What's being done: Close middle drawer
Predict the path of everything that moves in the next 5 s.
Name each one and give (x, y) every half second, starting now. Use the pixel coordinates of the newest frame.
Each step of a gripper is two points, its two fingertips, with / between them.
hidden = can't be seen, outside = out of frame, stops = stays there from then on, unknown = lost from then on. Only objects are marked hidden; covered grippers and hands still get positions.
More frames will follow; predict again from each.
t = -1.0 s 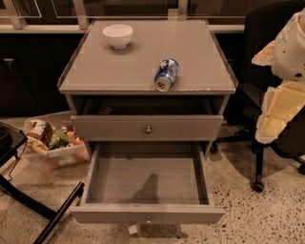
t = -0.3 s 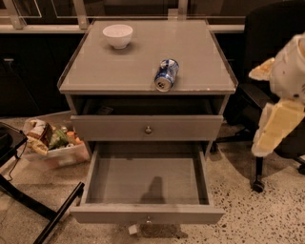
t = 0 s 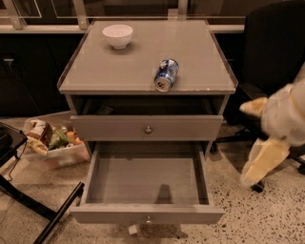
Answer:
grey wooden drawer with knob: (148, 182) (148, 182) (148, 182) (148, 182) (148, 182) (148, 182) (148, 182) (148, 182) (148, 180) (148, 178) (147, 174)
robot gripper: (241, 108)/(245, 183) (225, 145)/(229, 213) (215, 166)/(219, 228) (207, 186)/(215, 240) (200, 209)/(203, 242) (185, 228)/(188, 242) (175, 242)/(176, 242) (171, 232)/(172, 236) (169, 224)/(170, 229) (168, 218)/(168, 227) (168, 209)/(164, 232)

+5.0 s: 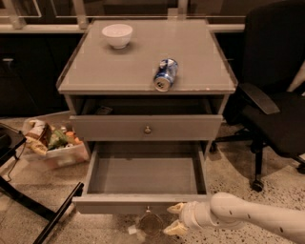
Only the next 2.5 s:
grey wooden drawer with knob: (147, 174) (147, 166) (148, 157) (148, 149) (148, 145) (149, 142)
robot gripper: (168, 209)/(164, 232) (170, 198)/(164, 227) (172, 186)/(165, 222) (172, 178)/(164, 216) (170, 170)/(162, 206) (170, 165)/(161, 202)

